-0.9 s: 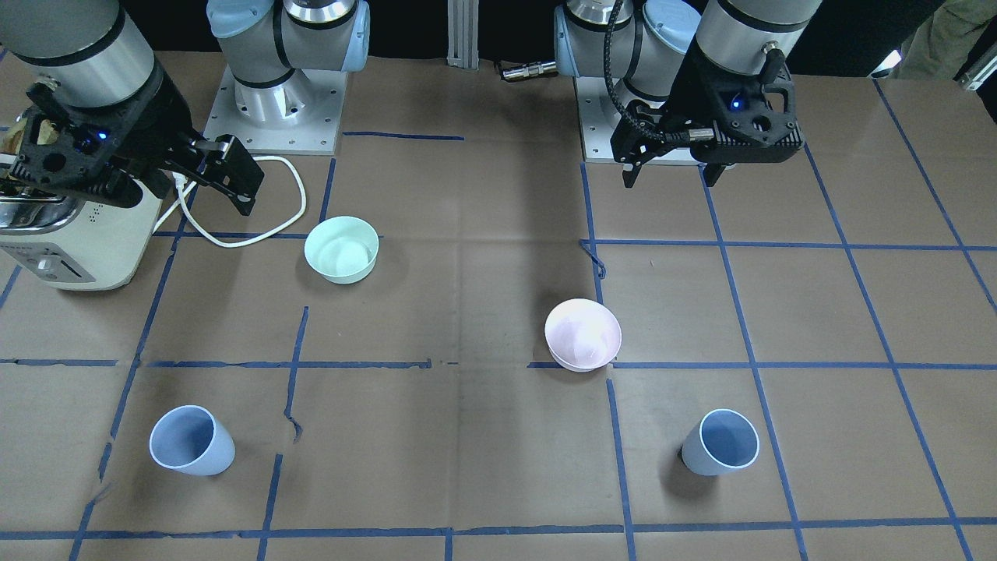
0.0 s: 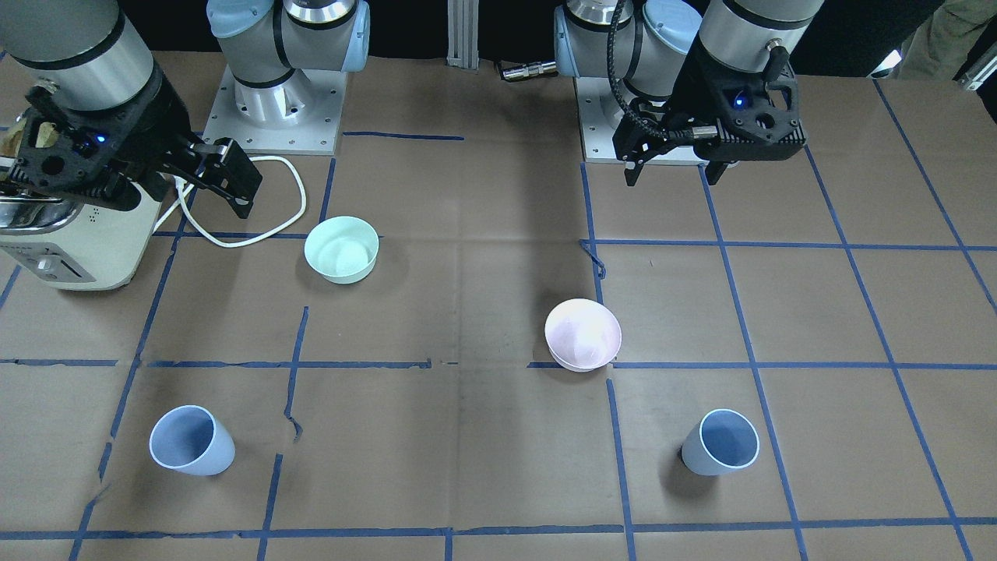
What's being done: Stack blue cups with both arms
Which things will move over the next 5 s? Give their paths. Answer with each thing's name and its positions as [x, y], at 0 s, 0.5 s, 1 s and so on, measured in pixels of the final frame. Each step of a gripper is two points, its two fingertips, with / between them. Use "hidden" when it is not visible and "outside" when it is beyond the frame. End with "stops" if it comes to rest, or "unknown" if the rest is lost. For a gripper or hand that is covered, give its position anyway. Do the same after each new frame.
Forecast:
blue cup: [192, 441] [192, 441] [192, 441] [192, 441] [192, 441] [191, 441] [180, 435] [170, 430] [154, 389] [137, 347] [129, 337]
blue cup: [720, 443] [720, 443] [720, 443] [720, 443] [719, 443] [714, 446] [688, 449] [661, 452] [575, 444] [487, 436] [443, 430]
robot's left gripper: [704, 182]/[630, 182] [712, 186]/[639, 187] [732, 262]/[660, 264] [763, 377]/[691, 376] [749, 425]/[683, 425] [722, 434]/[672, 433] [697, 437]/[689, 437] [643, 442]/[640, 442] [496, 430]/[493, 430] [428, 414]/[425, 415] [450, 405]/[401, 412]
robot's right gripper: [244, 217]/[167, 201] [151, 296]/[65, 282] [119, 393]/[35, 386] [158, 426]/[84, 421] [188, 423]/[120, 419] [189, 424]/[123, 420] [171, 426]/[148, 424] [141, 423]/[137, 423] [88, 352]/[83, 351] [86, 316]/[81, 315] [88, 318]/[84, 317]

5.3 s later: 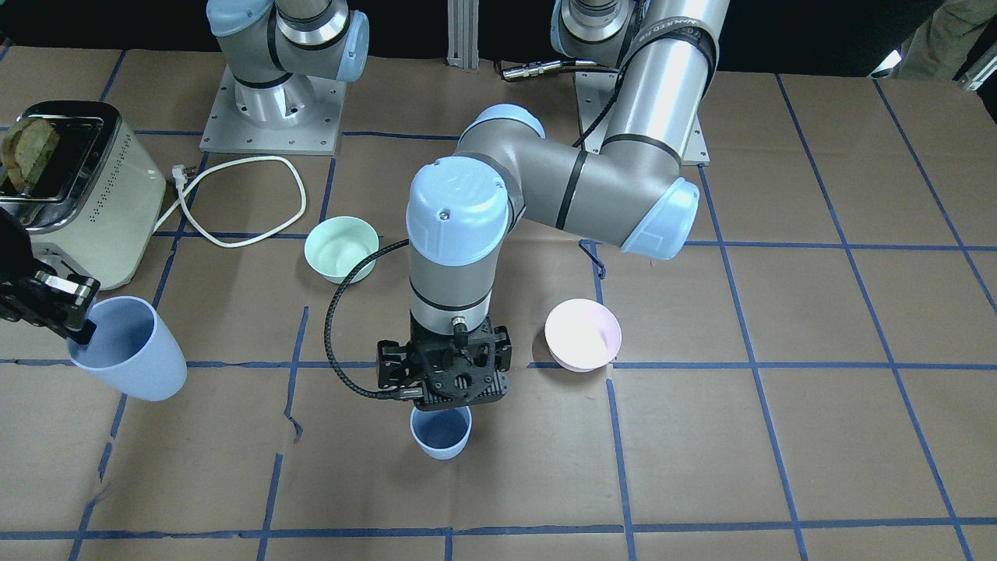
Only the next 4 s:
blue cup: [128, 347] [256, 379] [384, 411] [417, 412] [436, 410] stops
robot's left gripper: [472, 385]/[409, 394] [579, 302]/[505, 305] [655, 229]/[576, 225] [680, 196]/[603, 193] [684, 187]/[608, 185] stops
robot's right gripper: [90, 335]/[85, 334] [182, 384]/[178, 383] [352, 398]/[347, 397] [404, 397]/[400, 396] [407, 394]/[404, 393] [413, 404]/[407, 403] [427, 416]/[375, 407] [346, 381]/[263, 372] [233, 280]/[144, 271]

